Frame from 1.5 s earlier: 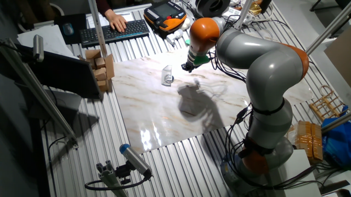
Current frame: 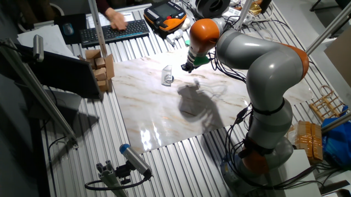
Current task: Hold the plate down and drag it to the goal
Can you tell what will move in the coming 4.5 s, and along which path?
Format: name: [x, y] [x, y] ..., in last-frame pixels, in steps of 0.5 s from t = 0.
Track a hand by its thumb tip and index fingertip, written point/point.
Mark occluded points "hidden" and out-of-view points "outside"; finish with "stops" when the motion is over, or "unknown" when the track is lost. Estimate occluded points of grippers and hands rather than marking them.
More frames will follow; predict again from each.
human hand: [114, 28]/[120, 29] [113, 28]/[120, 30] [113, 29]/[120, 31] [112, 29]/[120, 32] [124, 27]/[131, 28] [129, 25]/[136, 26] [126, 24]/[131, 24] stops

